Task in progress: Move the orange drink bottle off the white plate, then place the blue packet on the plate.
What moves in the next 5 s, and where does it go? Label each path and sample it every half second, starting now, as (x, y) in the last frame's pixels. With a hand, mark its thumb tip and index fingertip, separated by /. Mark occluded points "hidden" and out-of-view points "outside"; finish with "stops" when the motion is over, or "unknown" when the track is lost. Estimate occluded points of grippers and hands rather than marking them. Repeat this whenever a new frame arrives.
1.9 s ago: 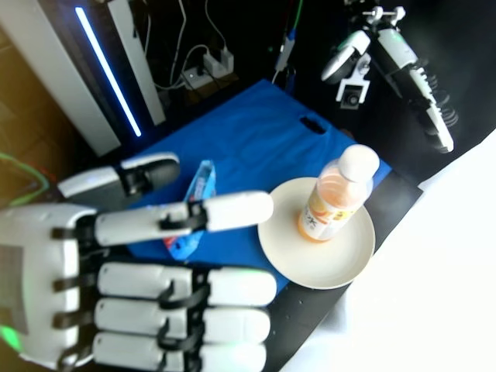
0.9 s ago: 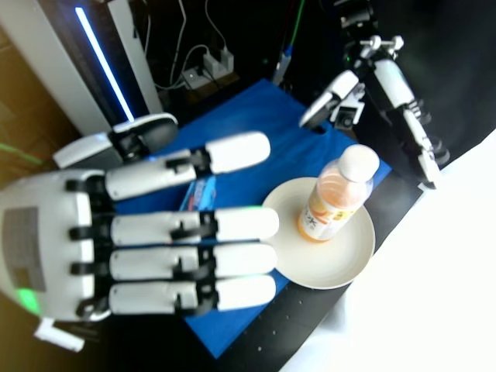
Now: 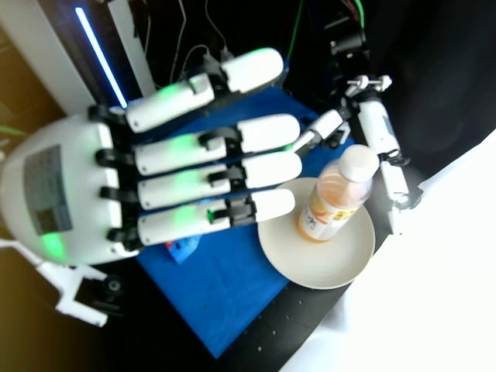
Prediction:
orange drink bottle: (336, 195) (333, 196) (329, 197) (321, 159) (312, 122) (289, 94) (271, 106) (264, 111) (259, 113) stops
left robot hand: (188, 99)/(281, 61) (191, 95)/(283, 52) (195, 91)/(285, 43) (196, 91)/(286, 42) (197, 90)/(287, 41) (195, 91)/(286, 44) (197, 91)/(288, 44) (196, 92)/(286, 46) (197, 93)/(288, 49) (196, 99)/(289, 60) (188, 114)/(295, 83)
right robot hand: (290, 153)/(396, 232) (297, 164)/(370, 231) (305, 175)/(343, 229) (297, 147)/(332, 193) (290, 119)/(321, 156) (271, 98)/(301, 126) (255, 105)/(284, 127) (250, 107)/(281, 129) (246, 105)/(282, 128) (246, 88)/(289, 125) (254, 72)/(310, 125)

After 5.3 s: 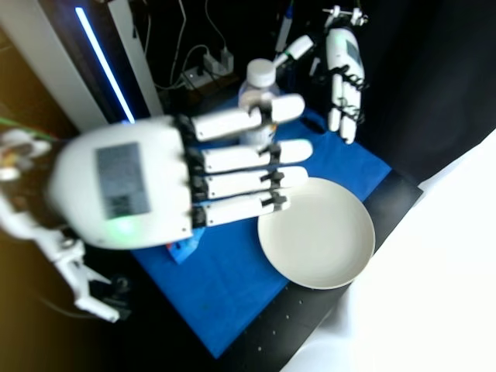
blue packet: (191, 212) (191, 212) (191, 212) (191, 212) (191, 212) (193, 212) (215, 208) (256, 204) (293, 202) (303, 210) (310, 216)
left robot hand: (180, 128)/(302, 105) (172, 150)/(276, 150) (166, 164)/(258, 166) (167, 177)/(249, 180) (172, 191)/(244, 192) (184, 197)/(229, 204) (207, 193)/(250, 200) (247, 188)/(291, 194) (285, 188)/(324, 191) (295, 195)/(334, 200) (304, 202)/(341, 206)
right robot hand: (266, 74)/(333, 129) (287, 87)/(368, 126) (286, 89)/(368, 125) (279, 89)/(357, 128) (270, 87)/(349, 131) (270, 86)/(345, 133) (272, 89)/(348, 136) (273, 91)/(351, 138) (274, 91)/(355, 139) (279, 86)/(370, 139) (284, 80)/(383, 138)

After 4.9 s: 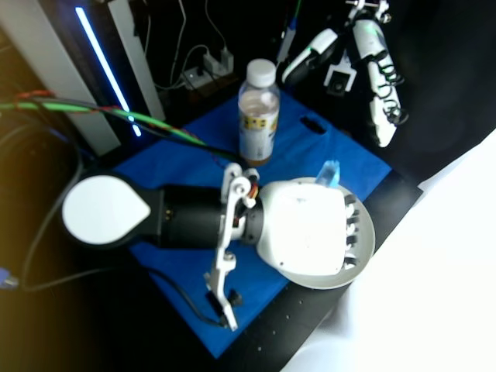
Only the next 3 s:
left robot hand: (304, 202)/(341, 206) (303, 203)/(339, 207) (301, 203)/(338, 207) (298, 202)/(339, 207) (288, 190)/(352, 202) (267, 163)/(383, 188) (260, 97)/(381, 85)
right robot hand: (284, 81)/(381, 139) (287, 72)/(392, 133) (289, 67)/(399, 129) (291, 64)/(403, 126) (294, 63)/(407, 123) (301, 62)/(412, 120) (319, 60)/(422, 105)

